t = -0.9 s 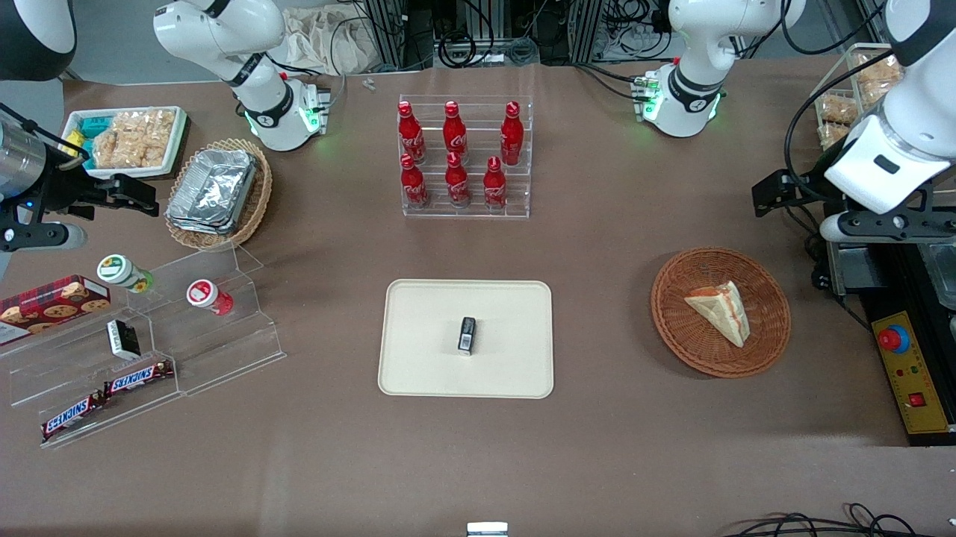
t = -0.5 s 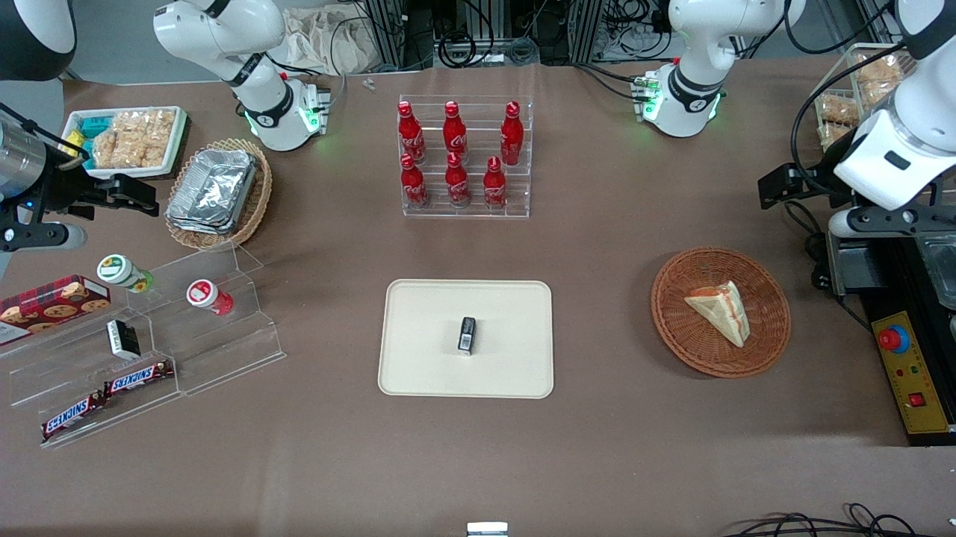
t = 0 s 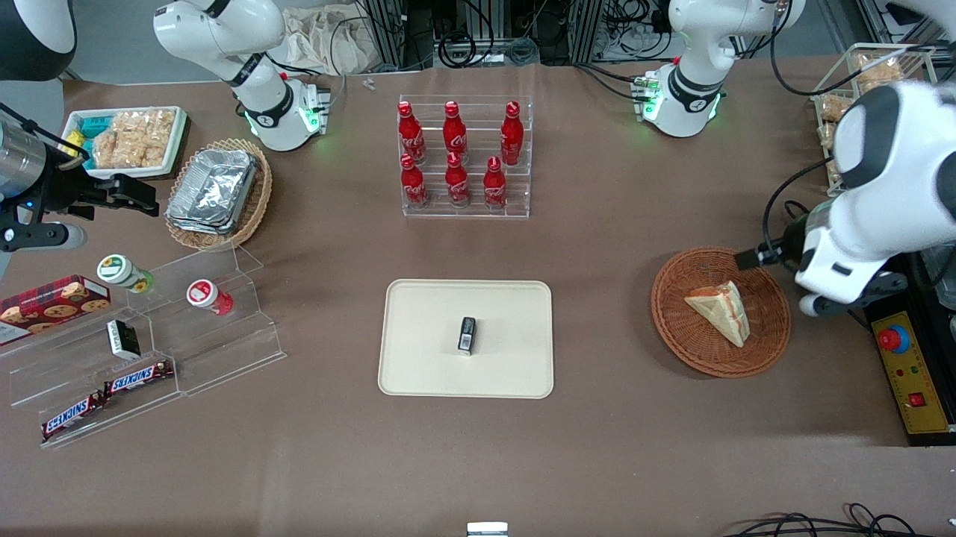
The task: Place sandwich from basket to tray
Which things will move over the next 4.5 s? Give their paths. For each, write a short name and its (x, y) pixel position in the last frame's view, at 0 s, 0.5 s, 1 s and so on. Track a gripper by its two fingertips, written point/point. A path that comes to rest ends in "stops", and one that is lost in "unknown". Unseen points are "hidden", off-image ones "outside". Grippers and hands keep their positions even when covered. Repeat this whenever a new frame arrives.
triangular sandwich: (721, 310) (721, 310) (721, 310) (724, 309) (734, 290) (655, 288) (567, 294) (542, 335) (534, 341) (533, 342)
gripper: (744, 265)/(793, 249) (715, 302)/(751, 280) (705, 319)/(735, 295) (723, 319)/(737, 305) (740, 303)/(751, 293) (662, 279)/(671, 276) (561, 284)/(570, 283) (538, 324)/(546, 324) (523, 332)/(551, 336) (536, 336)/(581, 333)

